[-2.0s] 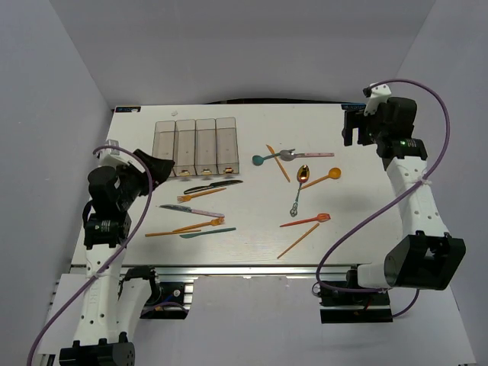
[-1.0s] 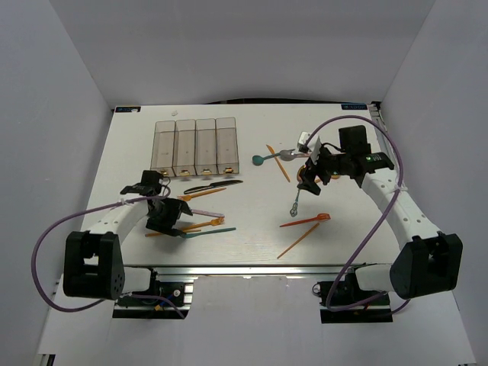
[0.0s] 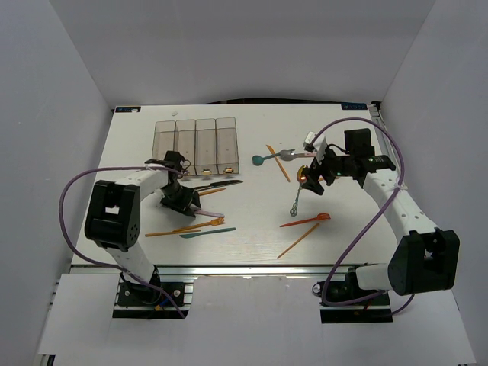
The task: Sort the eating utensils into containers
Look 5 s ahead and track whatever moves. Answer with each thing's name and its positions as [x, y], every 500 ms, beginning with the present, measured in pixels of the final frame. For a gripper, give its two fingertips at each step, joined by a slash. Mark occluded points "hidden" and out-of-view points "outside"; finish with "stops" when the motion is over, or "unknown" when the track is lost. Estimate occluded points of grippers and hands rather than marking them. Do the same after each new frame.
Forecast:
pink-handled metal knife: [191, 210] [192, 211] [185, 194] [171, 162] [162, 147] stops
robot's left gripper: [194, 216]/[199, 207] [199, 214]/[199, 213] [189, 202]/[189, 202] [170, 146]/[170, 146] [164, 142]/[164, 142] [152, 137]/[171, 134] [153, 146]/[173, 139] [157, 164]/[176, 155] [175, 184]/[190, 174] stops
robot's right gripper: [302, 185]/[312, 165] [302, 185]/[312, 165] [303, 185]/[313, 165] [302, 186]/[312, 166] [302, 186]/[311, 167] [299, 188]/[309, 171] [303, 158]/[310, 143] [312, 164]/[315, 148] [292, 175]/[298, 160] [282, 166]/[294, 158] [276, 170]/[286, 165]

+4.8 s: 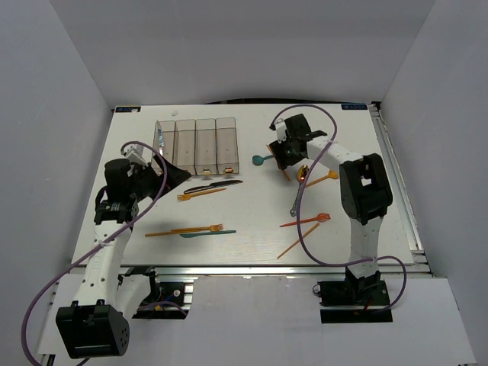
orange plastic knife: [278, 163] [277, 163] [270, 173] [258, 186] [242, 176] [229, 175] [215, 175] [186, 158] [156, 140] [160, 146] [167, 151]
teal plastic spoon: [273, 156] [273, 156] [268, 161] [260, 165] [260, 160] stops
robot's left gripper: [174, 184]/[189, 174] [175, 184]/[189, 173] [178, 181]/[191, 168] [181, 176]/[191, 162] [192, 176]/[200, 163] [209, 180]/[216, 169] [208, 173]/[214, 165] [207, 164]/[207, 164] [155, 131]/[155, 131] [156, 135]/[157, 135] [149, 144]/[167, 140]
robot's right gripper: [279, 167]/[290, 161] [278, 171]/[284, 168] [277, 176]/[277, 176] [261, 188]/[261, 188] [248, 181]/[248, 181] [222, 171]/[222, 171] [215, 175]/[215, 175] [212, 183]/[219, 172] [242, 183]/[243, 164] [247, 189]/[247, 170] [249, 190]/[248, 171]

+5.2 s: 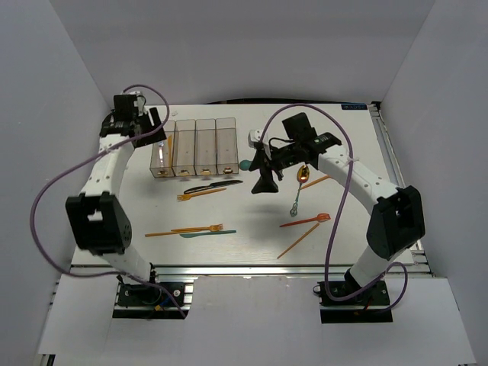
black knife: [213, 186] [213, 186] [213, 186] [213, 186] [213, 186] [213, 186] [213, 186] [213, 186] [213, 185] [216, 191] [224, 191]
orange plastic fork: [201, 194] [201, 194] [201, 194] [201, 194] [201, 194] [201, 194] [201, 194] [201, 194] [201, 195] [202, 201] [204, 204]
robot's left gripper: [143, 143]/[162, 137] [164, 203]/[177, 191] [175, 218]/[185, 203] [176, 165]/[186, 161] [224, 184]/[228, 187] [215, 181]/[218, 185] [212, 179]/[216, 185] [209, 181]/[213, 187] [208, 182]/[213, 187] [213, 190]/[216, 193] [221, 192]/[224, 194]
robot's right gripper: [251, 191]/[249, 170] [261, 205]/[254, 181] [267, 213]/[262, 190] [267, 210]/[262, 187] [273, 203]/[269, 180] [274, 200]/[271, 178] [275, 198]/[273, 176] stops

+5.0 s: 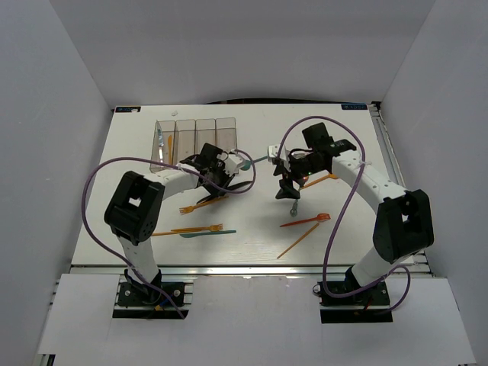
black knife: [224, 191] [232, 193] [237, 188] [231, 185] [231, 185] [231, 184] [233, 172] [174, 138] [169, 143] [168, 149] [168, 151]
robot's left gripper: [222, 192]/[224, 194] [230, 192]/[232, 194] [235, 187]/[237, 188] [237, 185]/[237, 185] [225, 185]/[232, 192] [230, 187]/[230, 187] [234, 175]/[234, 175] [173, 139]/[173, 139] [161, 141]/[168, 140] [151, 137]/[173, 133] [156, 165]/[177, 160]
robot's right gripper: [276, 197]/[274, 175] [278, 195]/[277, 173] [279, 194]/[279, 172] [279, 194]/[280, 172] [279, 194]/[280, 172] [280, 193]/[280, 172] [280, 193]/[281, 172] [280, 194]/[281, 172] [281, 194]/[282, 172] [289, 196]/[289, 174] [302, 211]/[297, 190]

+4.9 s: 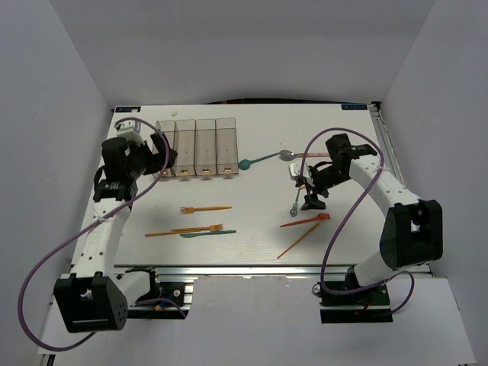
teal plastic knife: [208, 233] [208, 233] [208, 233] [208, 233] [208, 233] [208, 233] [208, 233] [213, 250] [209, 208] [203, 191] [196, 187]
orange plastic fork: [197, 229] [197, 229] [197, 229] [197, 229] [197, 229] [197, 229] [197, 224] [199, 217] stops
orange chopstick: [173, 233] [173, 233] [173, 233] [173, 233] [173, 233] [173, 233] [173, 225] [175, 216] stops
robot's left gripper: [153, 157]/[175, 152] [161, 169]/[180, 163] [165, 169]/[184, 163] [169, 174]/[186, 167] [153, 164]/[172, 153] [142, 168]/[161, 156] [144, 170]/[162, 157] [151, 181]/[166, 167] [170, 188]/[177, 174] [177, 183]/[182, 170] [180, 183]/[186, 171]
robot's right gripper: [301, 209]/[296, 186] [303, 214]/[297, 193] [303, 215]/[297, 194] [290, 220]/[283, 202] [241, 241]/[236, 221] [228, 241]/[229, 223] [226, 235]/[227, 232] [233, 245]/[233, 245] [227, 203]/[227, 203] [219, 195]/[219, 195] [211, 192]/[211, 192]

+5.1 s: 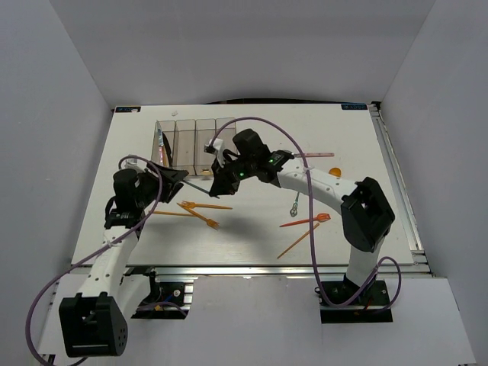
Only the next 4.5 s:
teal plastic knife: [194, 186] [181, 172] [154, 136] [159, 141] [164, 149] stops
robot's left gripper: [182, 183]/[187, 172] [184, 168]/[184, 168] [150, 121]/[150, 121] [157, 131]/[157, 131] [151, 132]/[168, 129] [144, 134]/[165, 128] [166, 176]/[182, 170] [186, 211]/[193, 204] [176, 212]/[185, 199] [172, 219]/[180, 205]
robot's right gripper: [209, 193]/[209, 193] [214, 201]/[216, 183] [249, 188]/[251, 170] [259, 185]/[261, 167] [272, 175]/[277, 158] [293, 161]/[298, 142] [293, 178]/[297, 162] [287, 185]/[292, 169] stops

